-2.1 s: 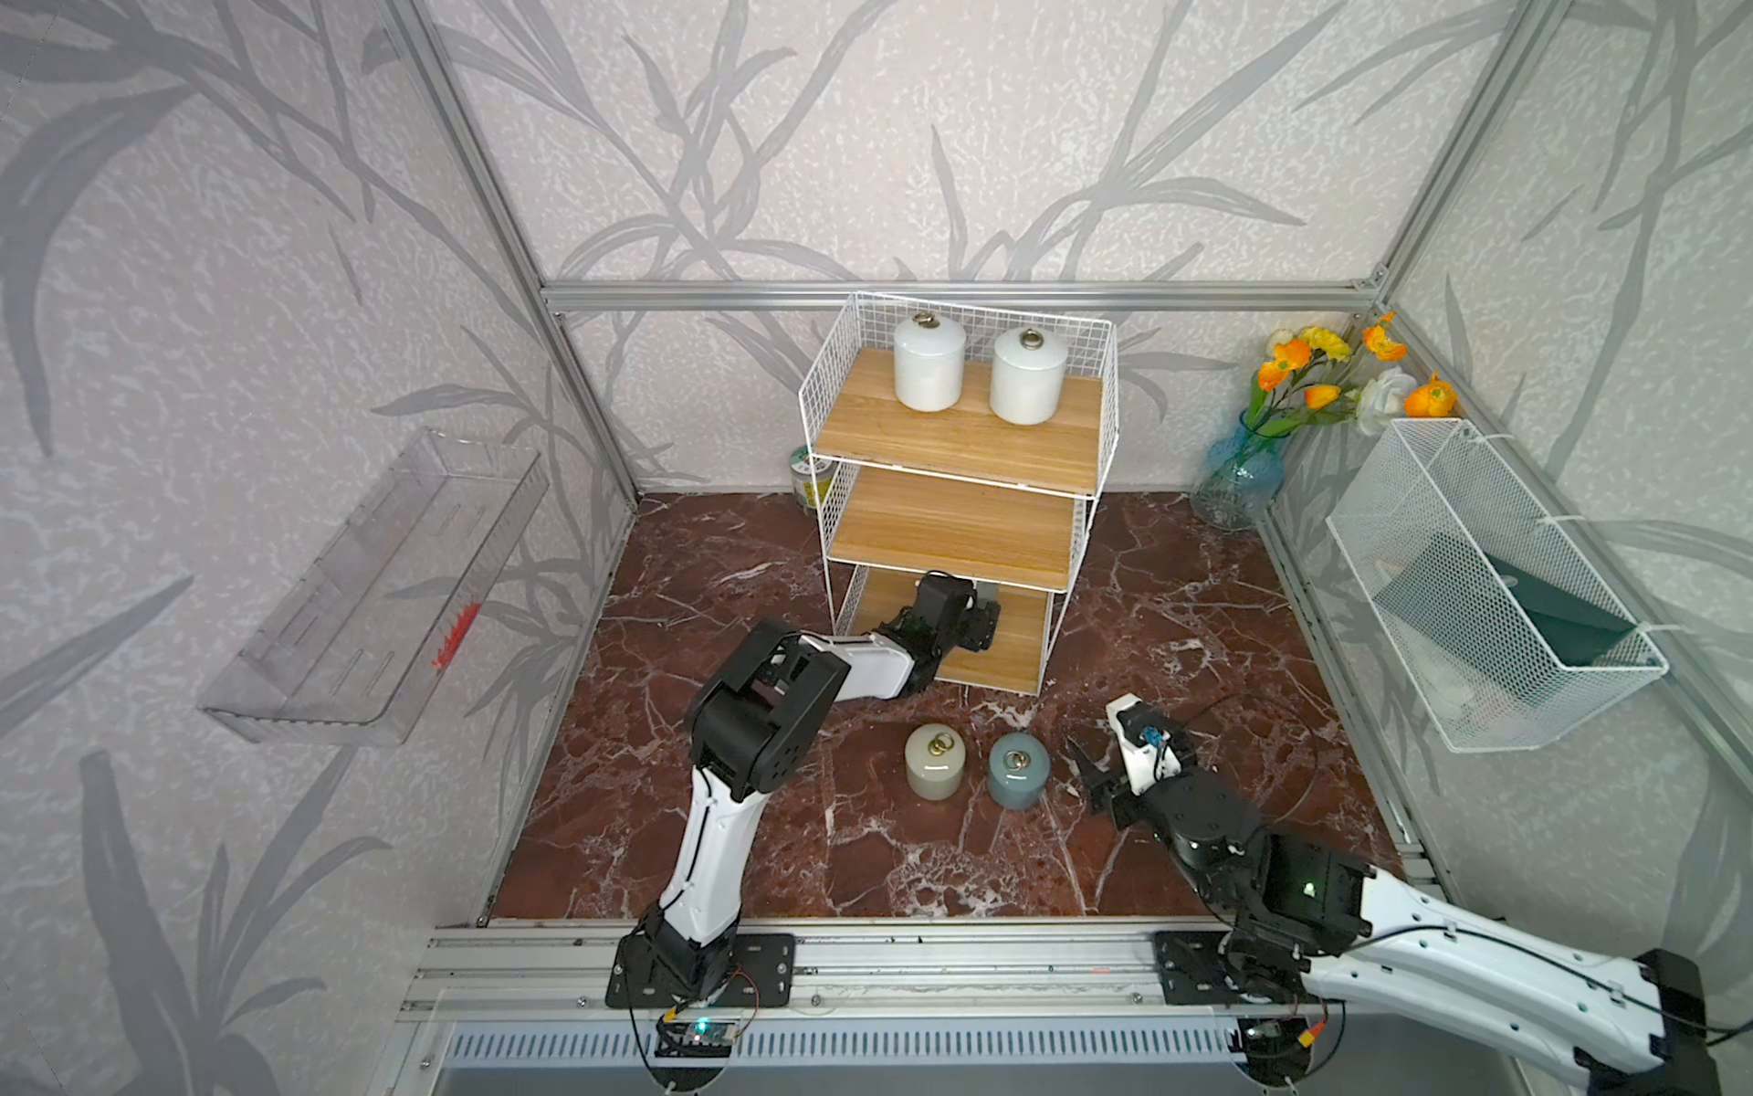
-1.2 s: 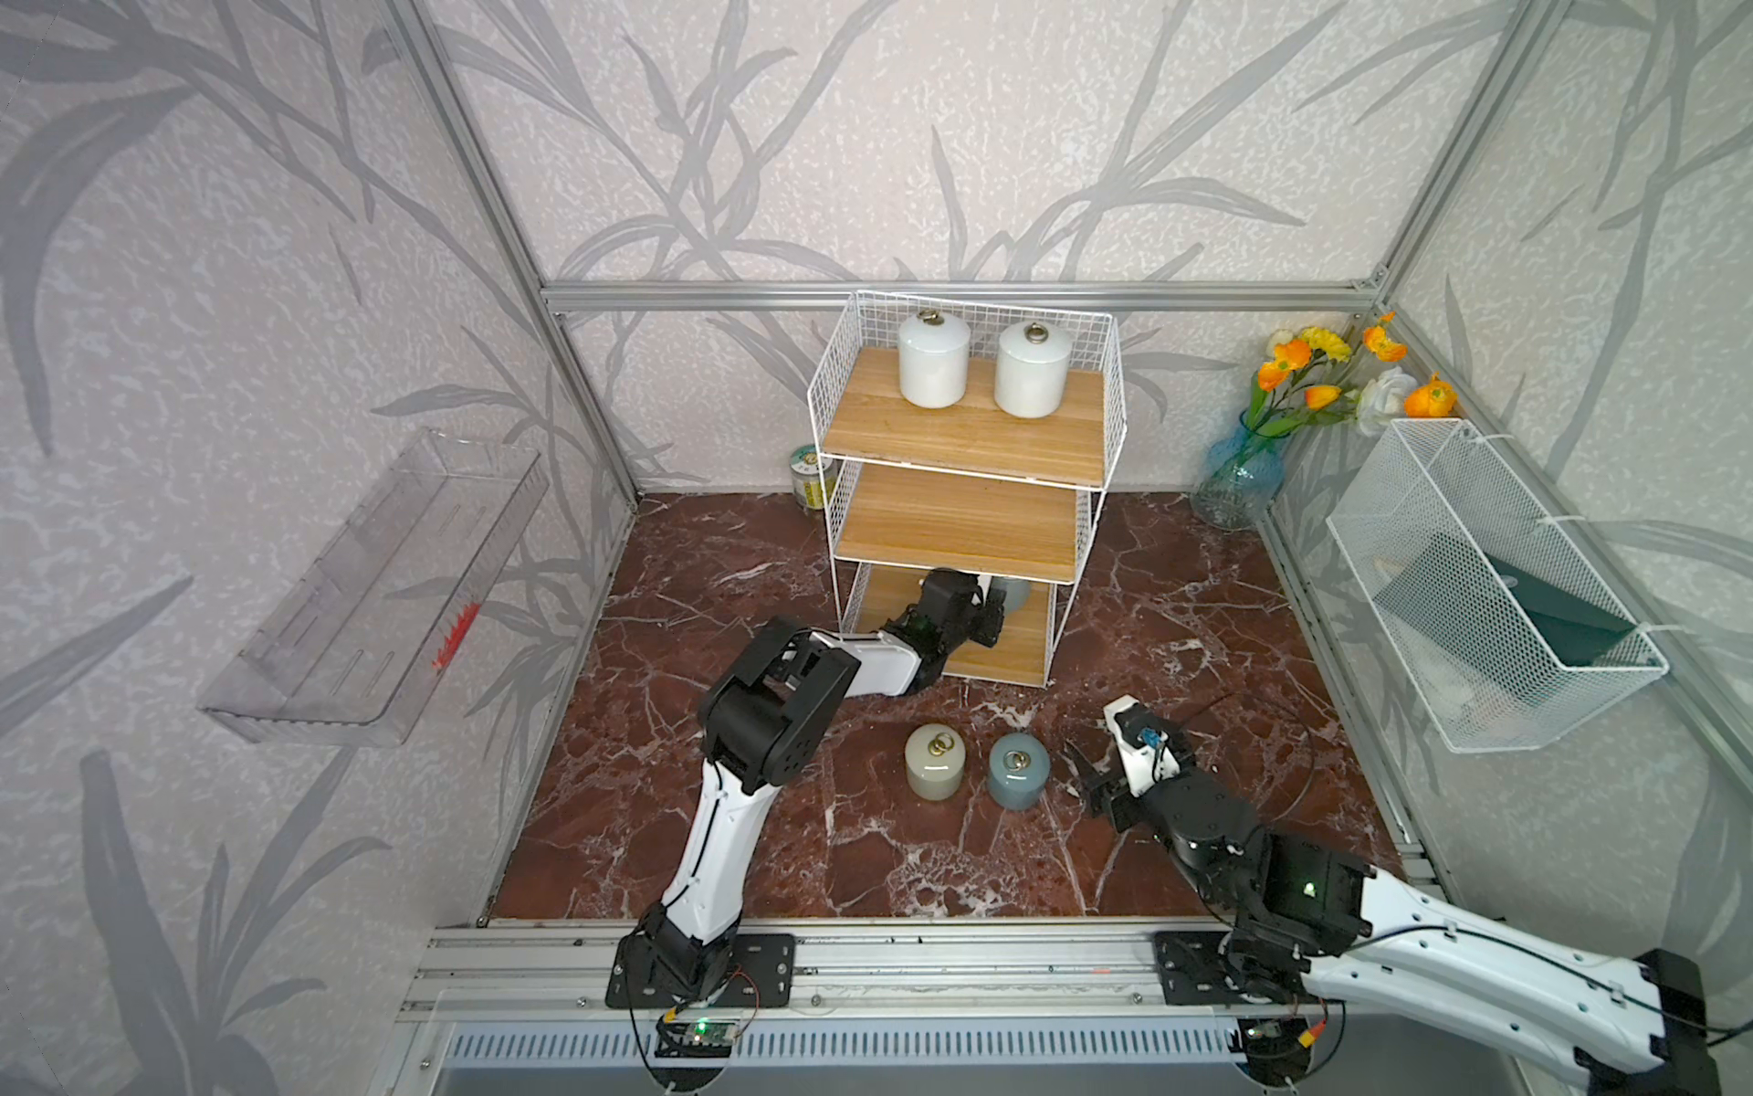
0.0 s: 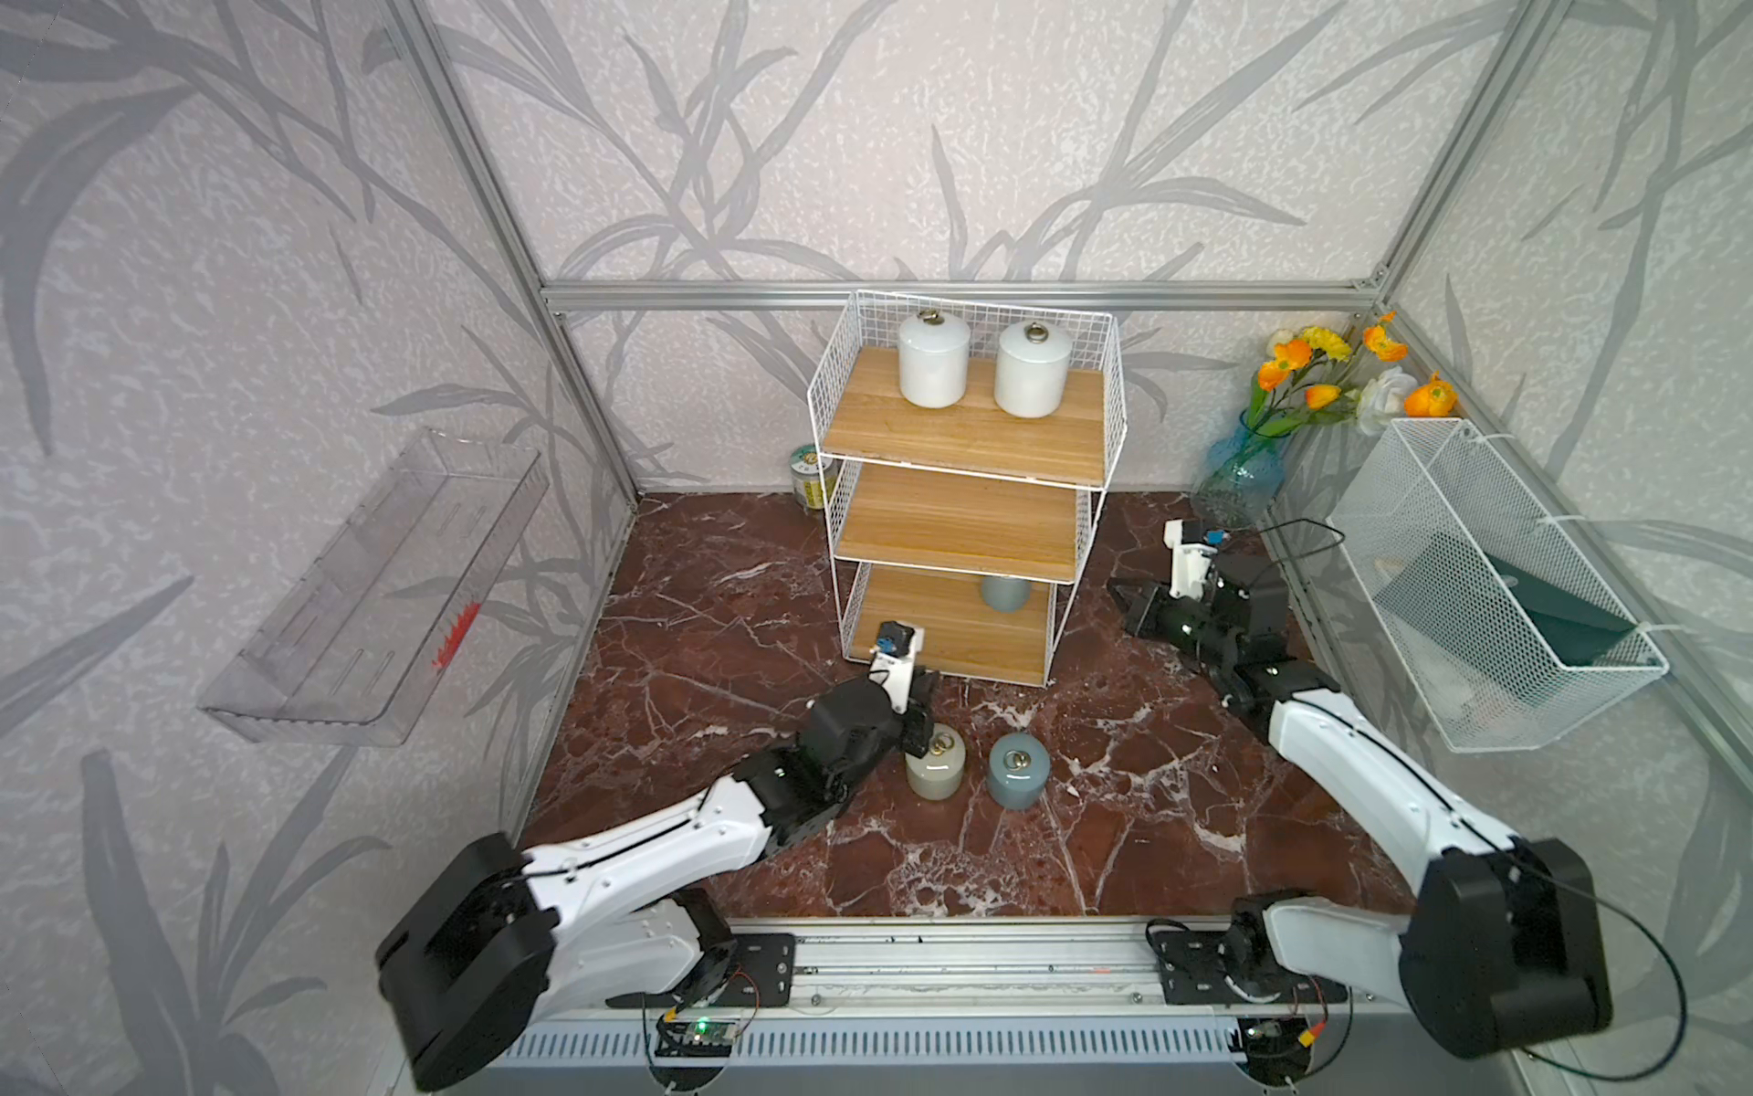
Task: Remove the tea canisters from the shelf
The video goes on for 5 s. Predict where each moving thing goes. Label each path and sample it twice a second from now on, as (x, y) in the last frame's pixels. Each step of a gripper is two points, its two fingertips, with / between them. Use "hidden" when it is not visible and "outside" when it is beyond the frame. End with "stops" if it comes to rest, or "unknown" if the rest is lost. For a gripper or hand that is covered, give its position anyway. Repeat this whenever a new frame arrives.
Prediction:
white wire shelf with wooden tiers: (961, 499) (961, 499) (960, 499) (957, 499) (953, 499) (924, 507) (895, 515) (866, 523) stops
blue-grey tea canister: (1005, 581) (1005, 581) (1004, 581) (1001, 581) (997, 581) (972, 590) (948, 599) (923, 608) stops
white tea canister: (931, 359) (931, 359) (930, 359) (928, 359) (926, 359) (893, 367) (860, 375) (827, 384) stops
white tea canister: (1030, 370) (1030, 370) (1029, 369) (1026, 368) (1024, 370) (992, 376) (961, 383) (929, 389) (935, 372) stops
robot's left gripper: (921, 669)/(934, 674) (799, 672)/(855, 678) (802, 689)/(858, 691) (801, 688)/(856, 689) (802, 689)/(857, 689) (804, 691)/(858, 691) (809, 696)/(863, 696) (806, 698)/(860, 697) (798, 699)/(852, 696) (741, 661)/(780, 645) (719, 659)/(739, 648)
robot's right gripper: (1107, 584)/(1109, 584) (1056, 560)/(1057, 560) (1033, 541)/(1034, 541) (1032, 542)/(1034, 543) (1019, 548)/(1020, 548) (994, 567)/(996, 567) (961, 607)/(962, 606) (975, 548)/(976, 549) (1018, 471)/(1019, 471) (999, 579)/(1002, 578) (985, 672)/(987, 671)

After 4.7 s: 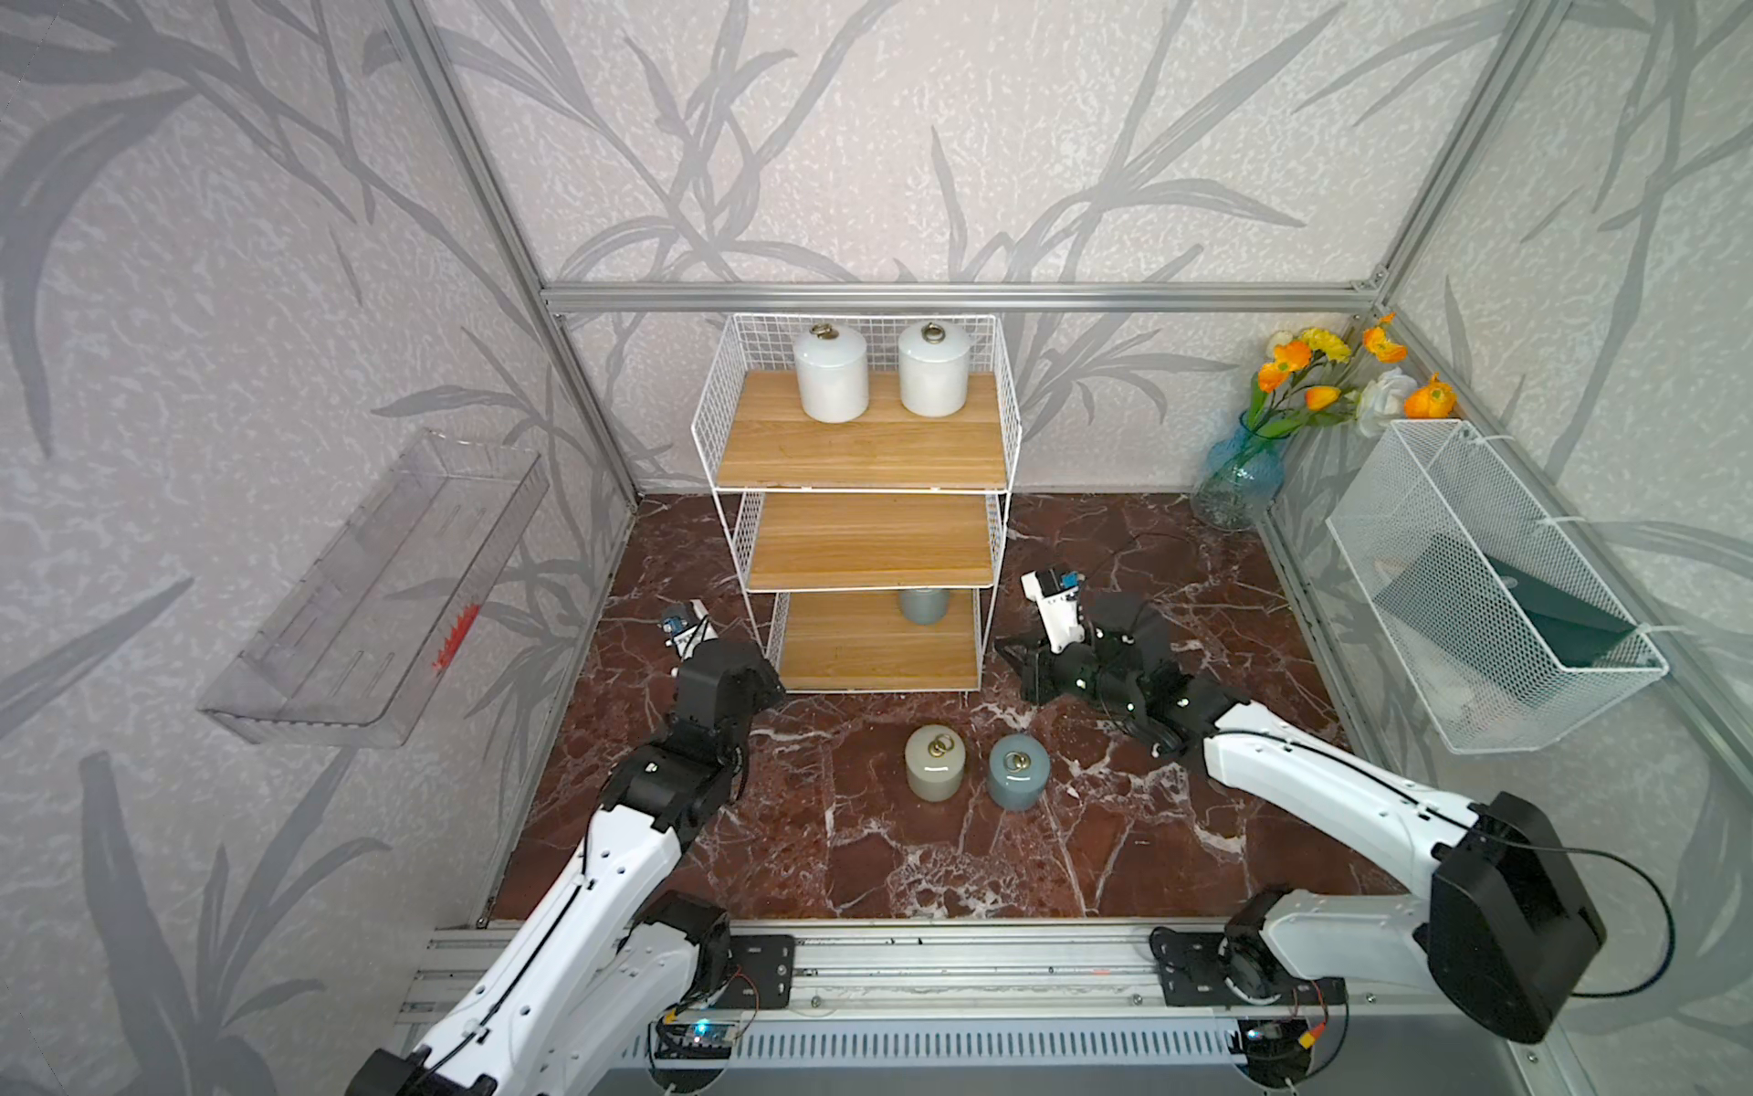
white wire shelf with wooden tiers: (868, 512) (868, 512) (871, 501) (881, 488) (891, 474) (891, 471) (889, 471) stops
blue-grey tea canister: (926, 595) (926, 595) (918, 575) (919, 557) (920, 538) (919, 533) (916, 532) (915, 532) stops
white tea canister: (830, 373) (830, 373) (830, 362) (841, 350) (852, 339) (853, 335) stops
white tea canister: (934, 370) (934, 370) (929, 351) (927, 330) (926, 308) (924, 302) (923, 301) stops
robot's right gripper: (996, 644)/(998, 643) (972, 672)/(974, 671) (961, 628)/(963, 627) (992, 556)/(995, 556) (978, 577)/(1005, 569) (934, 622)/(972, 599) (913, 588)/(962, 565) (909, 574)/(958, 553) (903, 564)/(952, 544) (892, 548)/(940, 530) (886, 540)/(935, 529)

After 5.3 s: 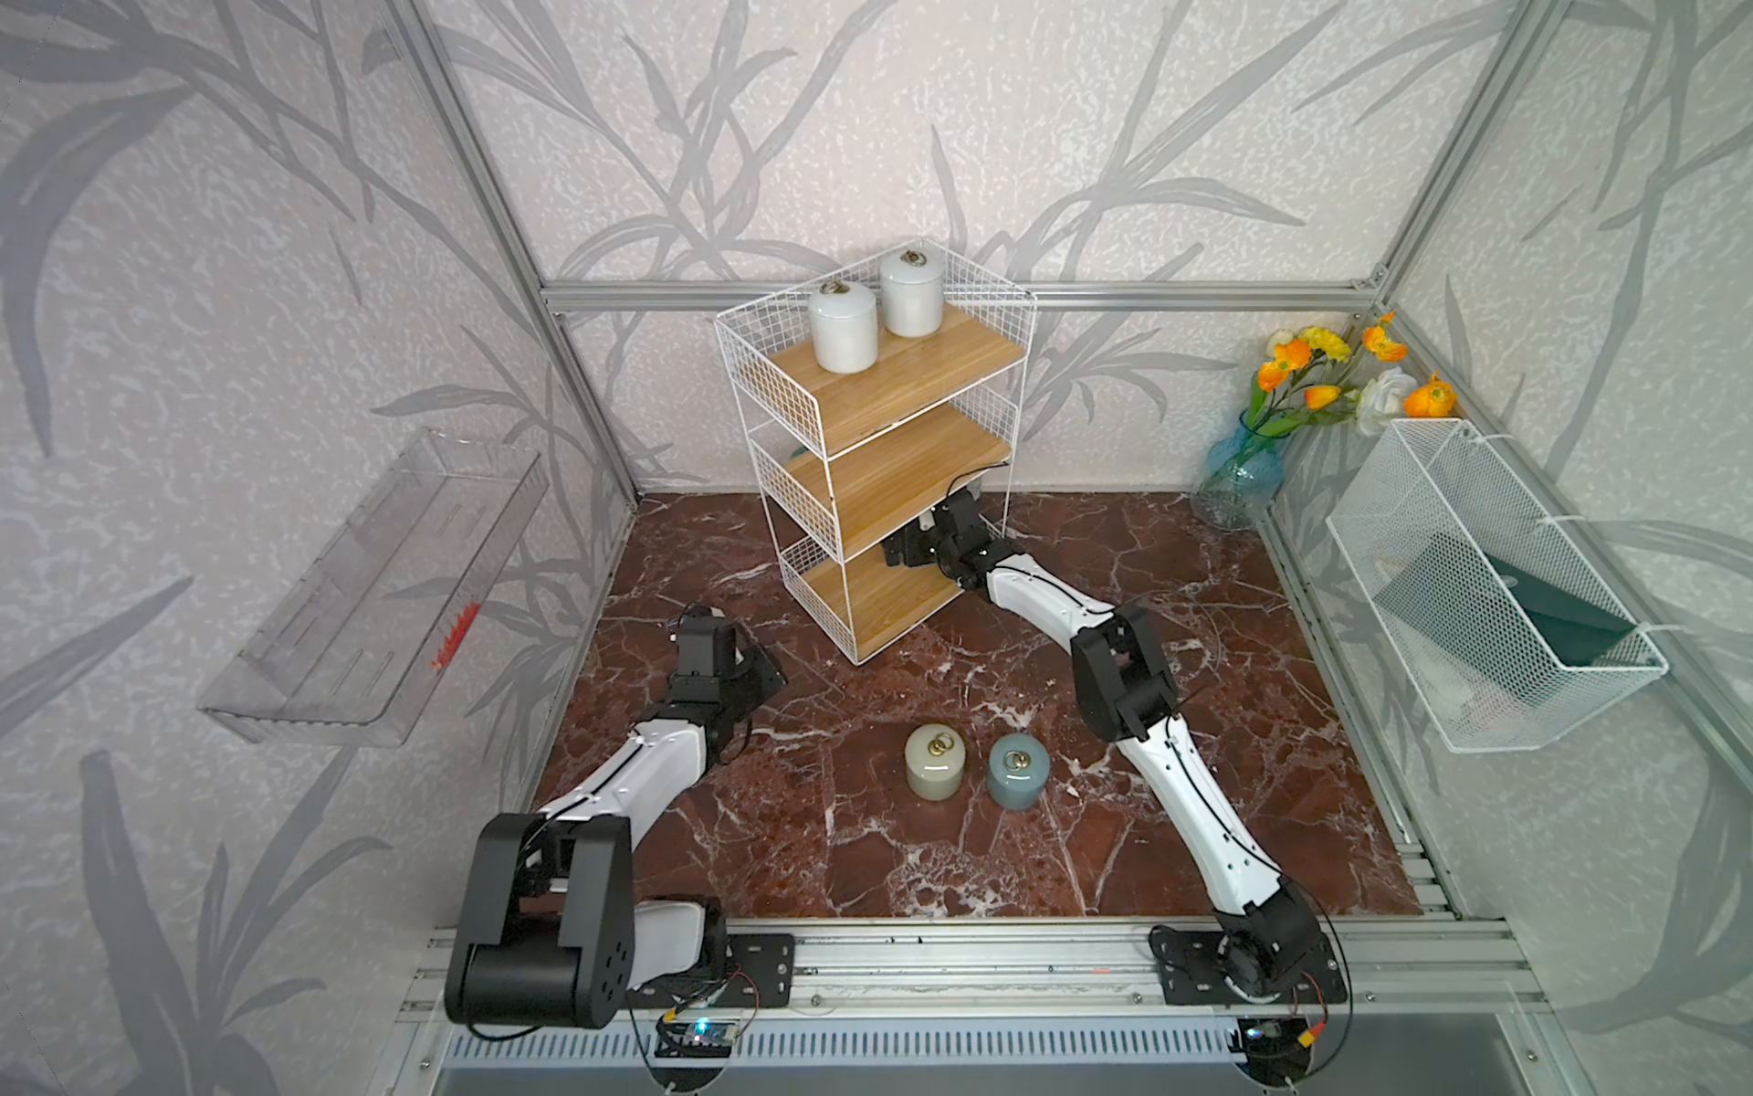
blue-grey tea canister: (907, 521) hidden hidden (925, 563) (958, 621) (975, 652) stops
robot's left gripper: (765, 669)/(776, 661) (773, 672)/(782, 665) (776, 672)/(785, 665) (777, 670)/(786, 663) (770, 672)/(777, 666) (766, 680)/(774, 675) (768, 686)/(787, 673) (810, 601)/(838, 596) (825, 523)/(852, 523) (845, 493)/(851, 493) (843, 498)/(848, 498)
robot's right gripper: (877, 534)/(926, 526) (876, 517)/(928, 509) (883, 520)/(927, 512) (907, 575)/(952, 561) (946, 636)/(993, 616) (955, 670)/(1001, 650) (961, 663)/(1017, 640) (967, 573)/(1033, 545) (966, 530)/(1037, 498) stops

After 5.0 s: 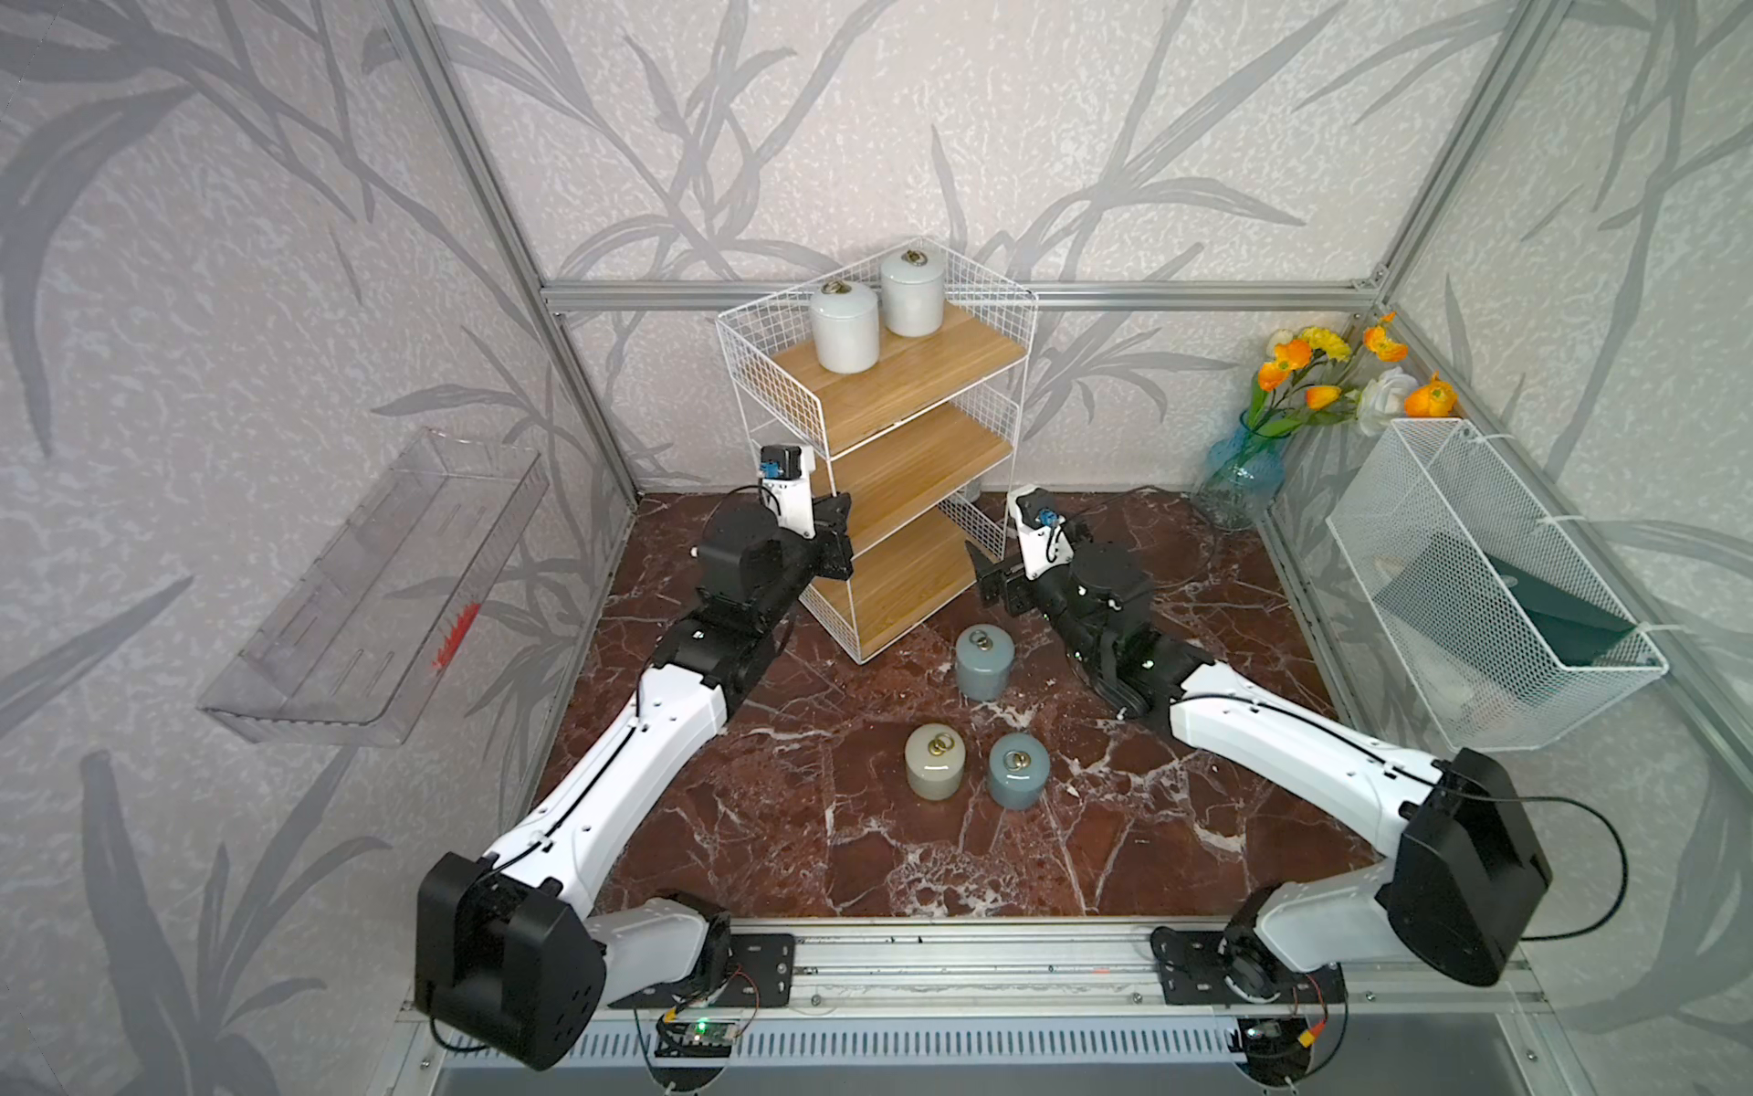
white wire shelf with wooden tiers: (882, 460) (877, 481) (871, 497) stops
white tea canister: (846, 326) (837, 344) (828, 362) (821, 376) (817, 378) (807, 379) (802, 381) (800, 383) (826, 391) (862, 398) (866, 400)
white tea canister: (912, 293) (910, 311) (904, 328) (898, 340) stops
robot's left gripper: (844, 497)/(849, 498) (828, 521)/(833, 521) (814, 548)/(819, 548) (823, 567)/(828, 568) (818, 579)/(850, 580) (818, 587)/(849, 589) (820, 594)/(848, 595) stops
robot's right gripper: (970, 543)/(1040, 510) (963, 522)/(1033, 490) (953, 405)/(1034, 367) (828, 443)/(899, 388) (776, 395)/(848, 340) (769, 409)/(838, 355) (774, 403)/(830, 363) (775, 401)/(826, 364) (798, 409)/(850, 371) (841, 425)/(899, 383) (822, 408)/(890, 363)

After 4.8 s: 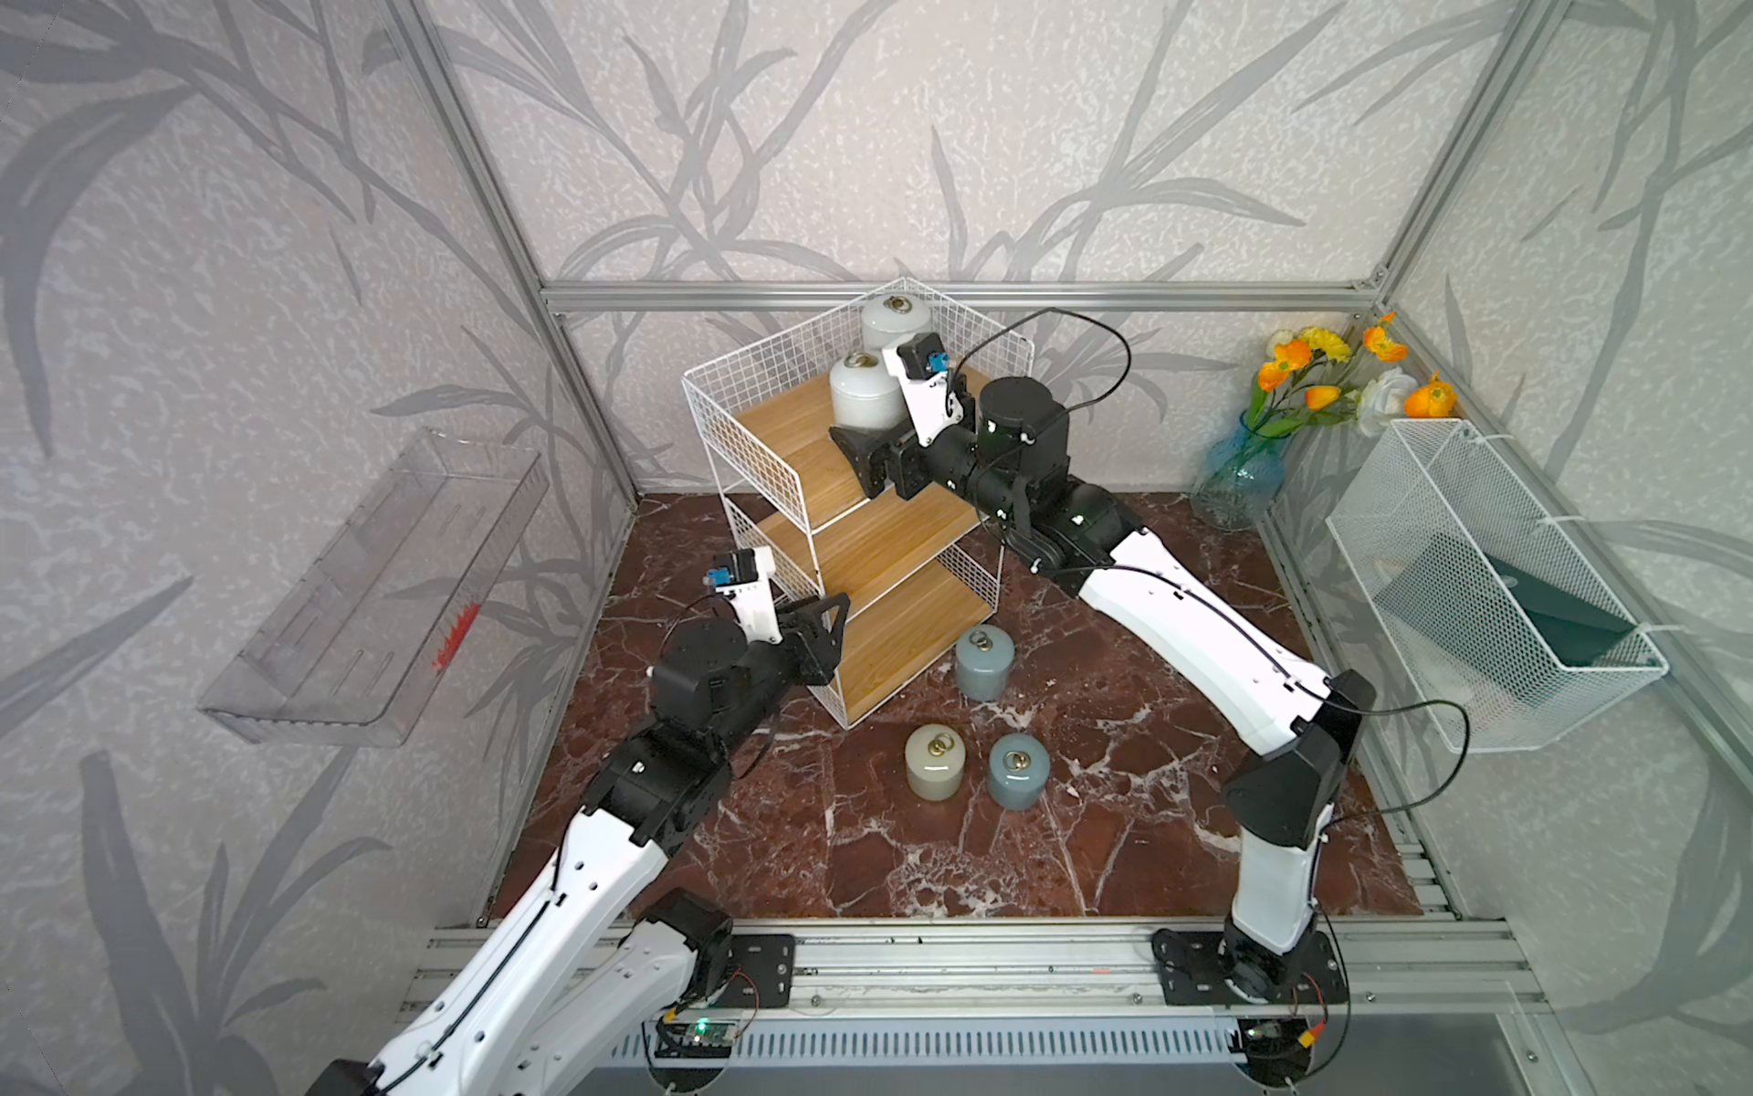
white tea canister: (868, 400) (863, 400) (857, 403) (991, 420) (1079, 565) (1092, 651) (1078, 676) (1051, 677) (1069, 690) stops
robot's left gripper: (822, 601)/(848, 599) (821, 606)/(847, 604) (821, 608)/(848, 606) (820, 611)/(846, 609) (820, 612)/(846, 610) (817, 617)/(843, 614) (819, 622)/(844, 619) (816, 632)/(841, 629) (816, 641)/(842, 637) (808, 642)/(835, 638) (824, 619)/(853, 617)
robot's right gripper: (834, 429)/(901, 383) (810, 404)/(871, 364) (809, 409)/(860, 373) (886, 433)/(938, 391) (1066, 551)/(1124, 524) (1064, 662)/(1114, 650) (1047, 669)/(1095, 661) (1012, 666)/(1070, 651) (1033, 678)/(1095, 665) (1047, 530)/(1127, 510) (940, 396)/(1018, 360)

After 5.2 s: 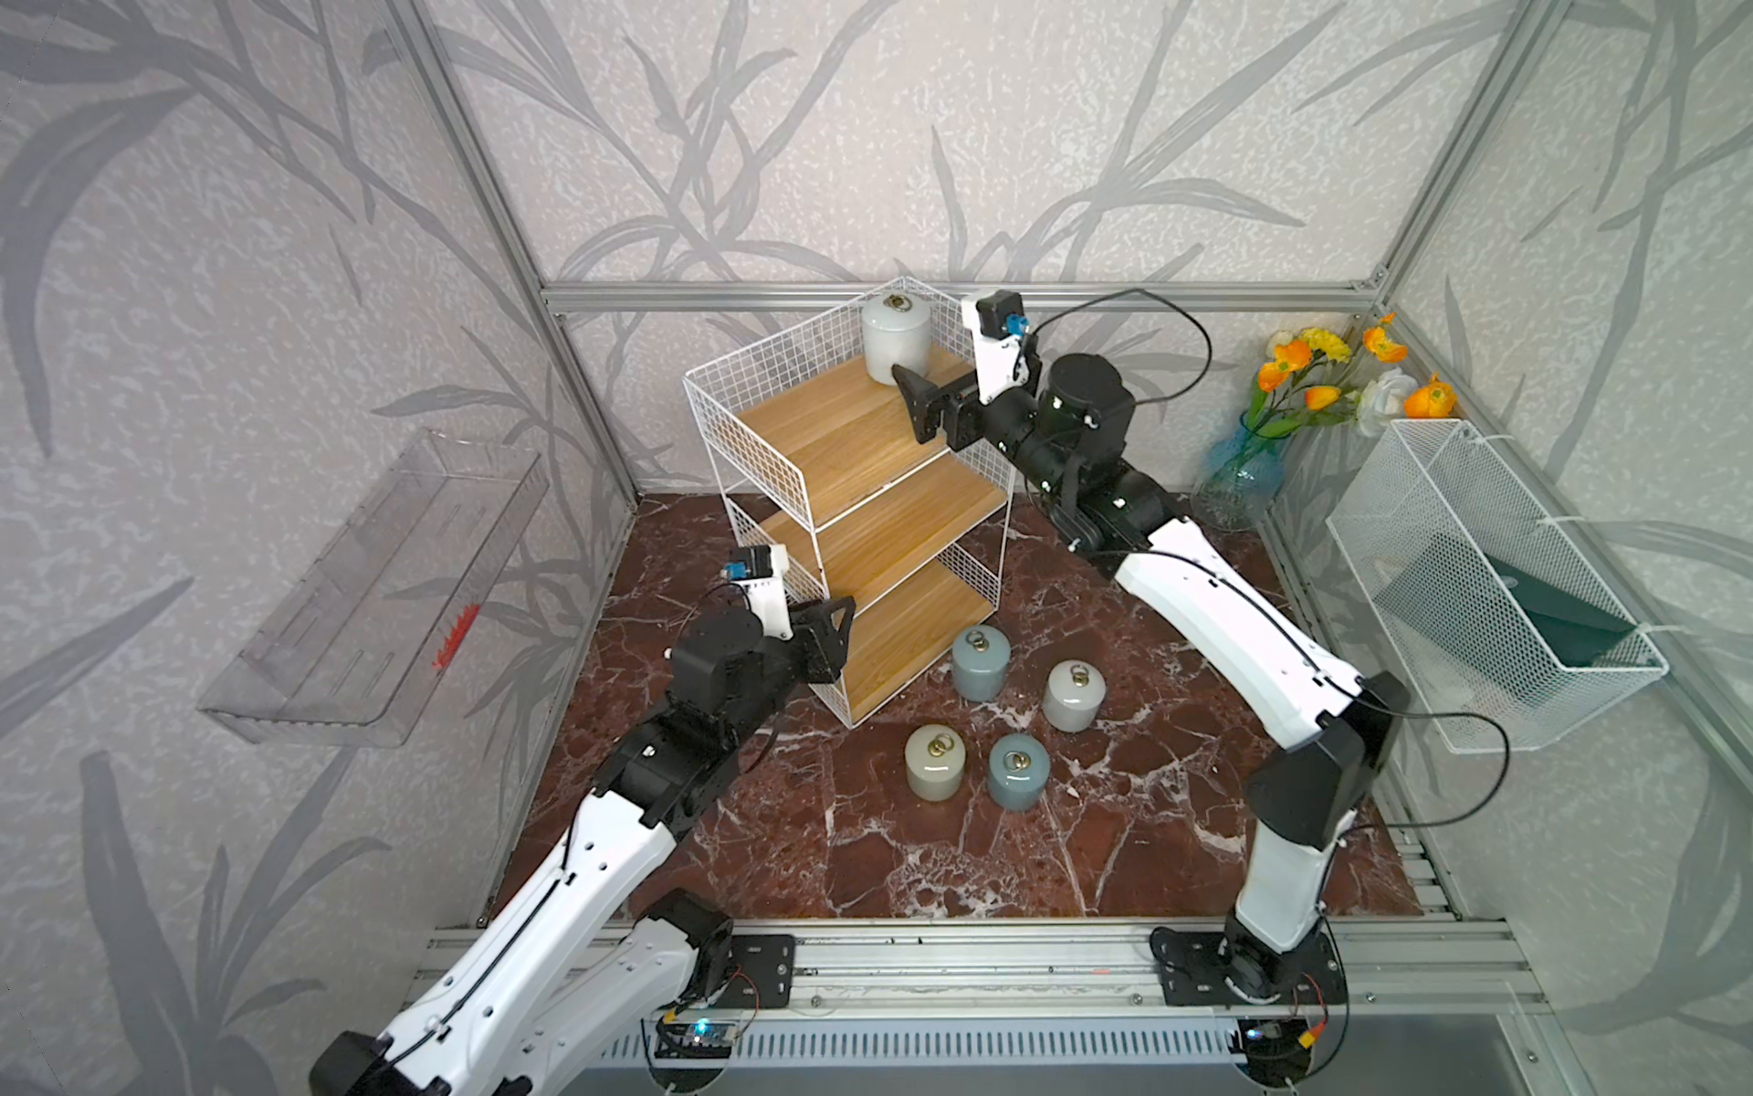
white tea canister: (896, 340) (896, 336) (893, 334) (892, 335) (891, 337) (895, 337) (977, 386) (1141, 536) (1158, 658) (1151, 671) (1134, 671)
robot's left gripper: (824, 603)/(854, 602) (830, 591)/(859, 591) (832, 594)/(859, 594) (830, 601)/(858, 601) (831, 611)/(858, 610) (830, 612)/(857, 611) (830, 615)/(856, 613) (823, 621)/(850, 619) (827, 625)/(854, 623) (821, 631)/(849, 628) (817, 639)/(845, 636)
robot's right gripper: (898, 366)/(972, 329) (861, 356)/(929, 322) (864, 343)/(931, 315) (866, 337)/(917, 315) (862, 339)/(912, 314) (867, 343)/(917, 314) (947, 374)/(1001, 339) (1109, 555)/(1170, 535) (1133, 657)/(1192, 651) (1132, 663)/(1188, 667) (1118, 662)/(1171, 671)

